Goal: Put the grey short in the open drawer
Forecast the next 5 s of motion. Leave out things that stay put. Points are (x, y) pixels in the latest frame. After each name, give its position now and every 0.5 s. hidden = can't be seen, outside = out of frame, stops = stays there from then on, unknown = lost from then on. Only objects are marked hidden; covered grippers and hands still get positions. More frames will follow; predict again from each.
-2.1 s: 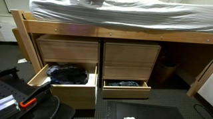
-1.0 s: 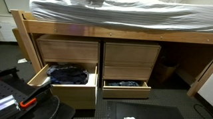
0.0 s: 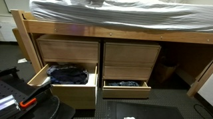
grey shorts: hidden hidden hidden (91, 1) (82, 2) (67, 5) (63, 8) (70, 12) (70, 18) (68, 22) (68, 27)

